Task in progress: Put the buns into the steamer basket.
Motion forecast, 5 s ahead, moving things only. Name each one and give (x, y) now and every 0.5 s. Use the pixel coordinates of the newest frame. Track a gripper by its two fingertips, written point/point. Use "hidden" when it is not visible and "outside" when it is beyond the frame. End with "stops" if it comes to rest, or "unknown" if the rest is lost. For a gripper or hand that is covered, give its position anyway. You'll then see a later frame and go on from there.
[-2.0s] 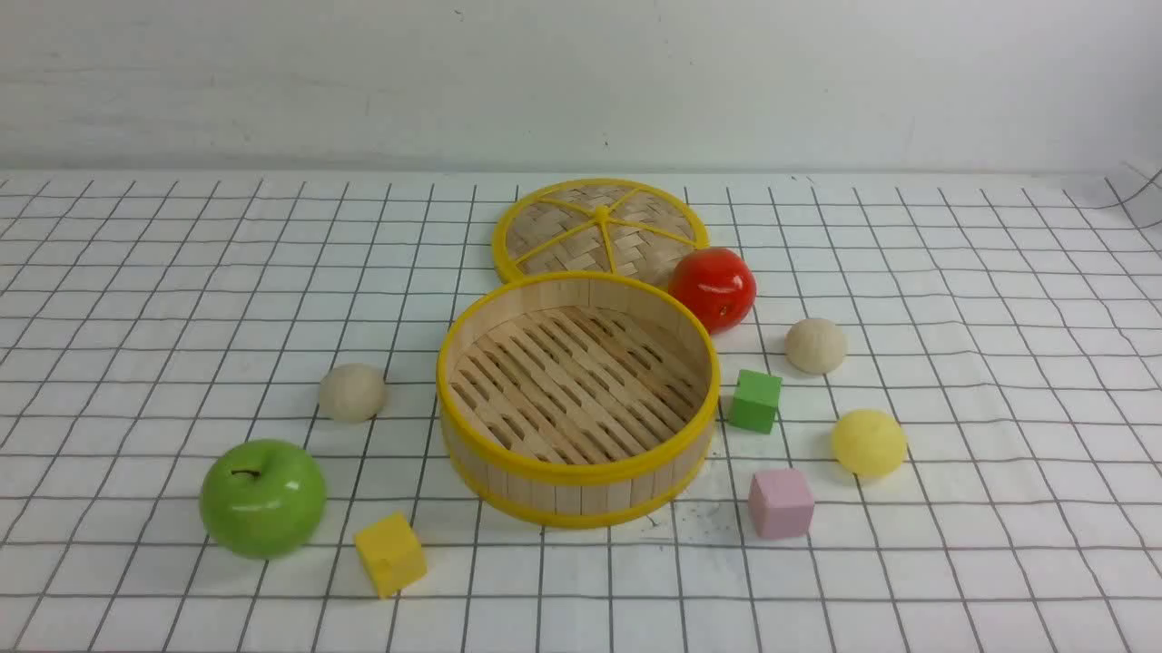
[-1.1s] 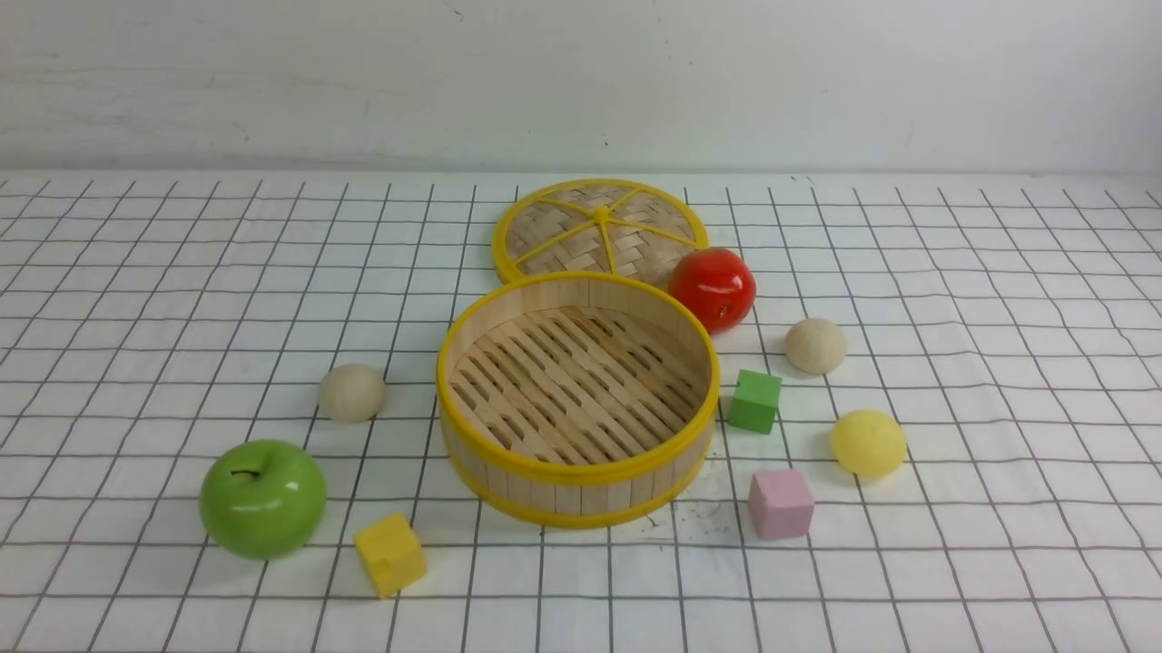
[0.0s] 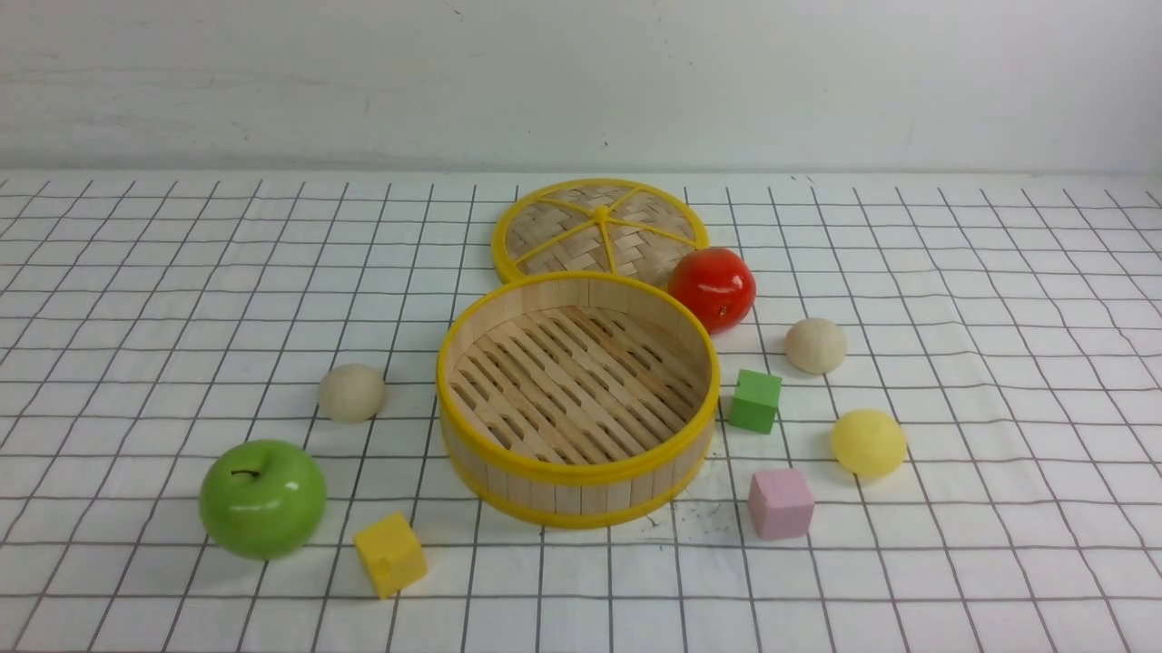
white bun: (352, 394) (352, 394) (352, 394) (352, 394) (352, 394) (352, 394) (352, 397) (350, 401) (414, 312) (455, 329) (496, 347)
robot's left gripper: outside outside outside (166, 364)/(207, 347) (292, 355)/(327, 349) (322, 357)/(355, 354) (331, 380)/(363, 377) (344, 387)/(344, 387) (416, 291)/(416, 291) (502, 325)/(513, 323) (458, 317)/(501, 312)

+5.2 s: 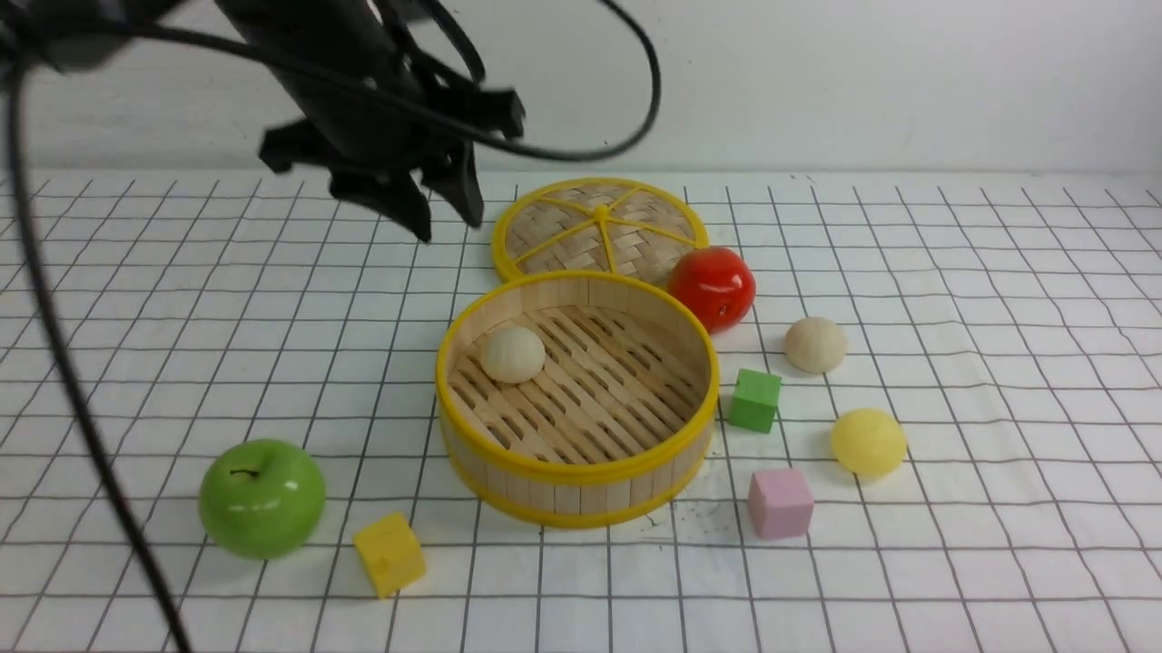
robot's left gripper: (423, 213)/(472, 206) outside outside outside outside outside outside outside outside stops

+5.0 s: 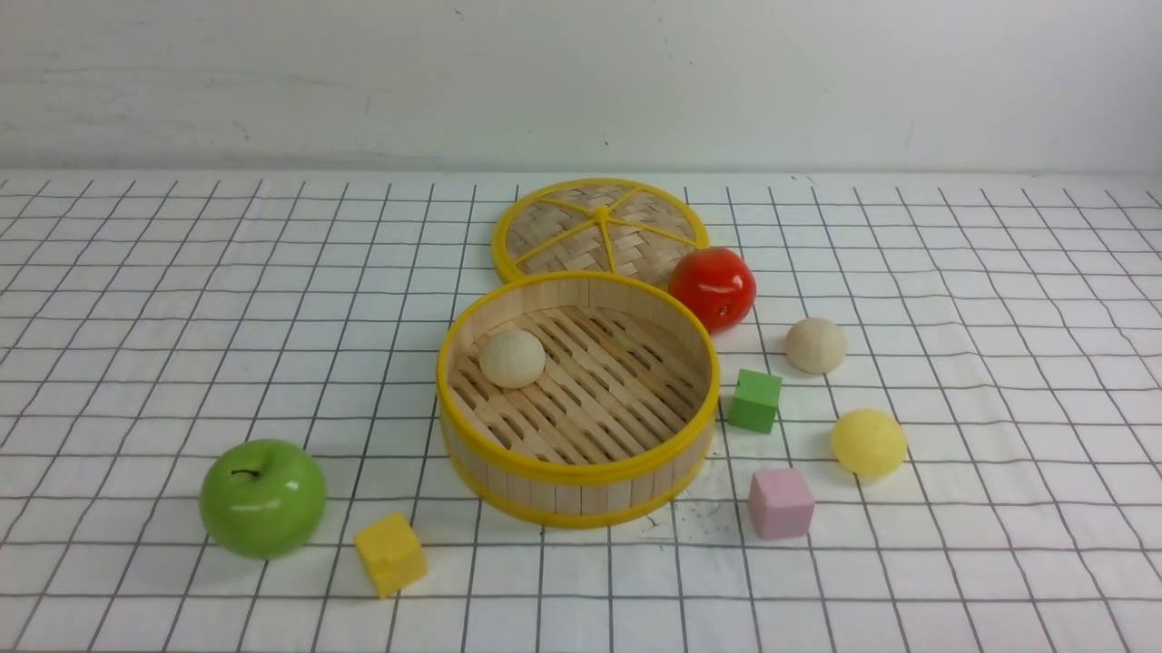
yellow bun: (868, 443) (868, 443) (868, 443) (868, 443) (868, 443) (869, 444) (823, 399) (712, 307) (659, 354) (606, 401) (606, 401)
robot's right gripper: outside outside outside outside (870, 400)/(905, 397) (858, 431)/(890, 429) (876, 401)/(878, 400) (677, 294)/(679, 294) (600, 362)/(626, 360) (781, 253)/(825, 248) (795, 314)/(829, 309)

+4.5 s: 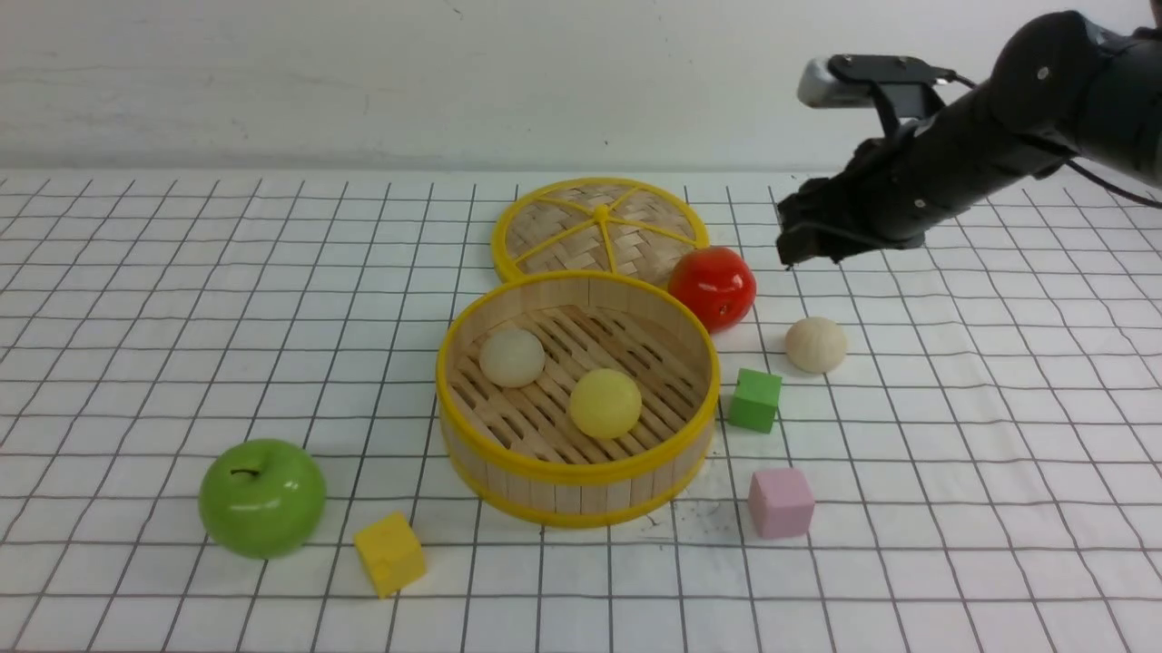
white bun: (815, 345) (815, 347) (814, 348) (726, 291) (656, 282) (636, 331) (626, 343) stops
robot's right gripper: (781, 253)/(825, 248) (795, 314)/(829, 309) (810, 341)/(813, 341) (759, 203)/(761, 204) (638, 301)/(643, 301) (636, 326)/(680, 319) (804, 293)/(848, 267) (952, 316)/(963, 312) (1061, 490)/(1062, 490) (1065, 490)/(1067, 490) outside

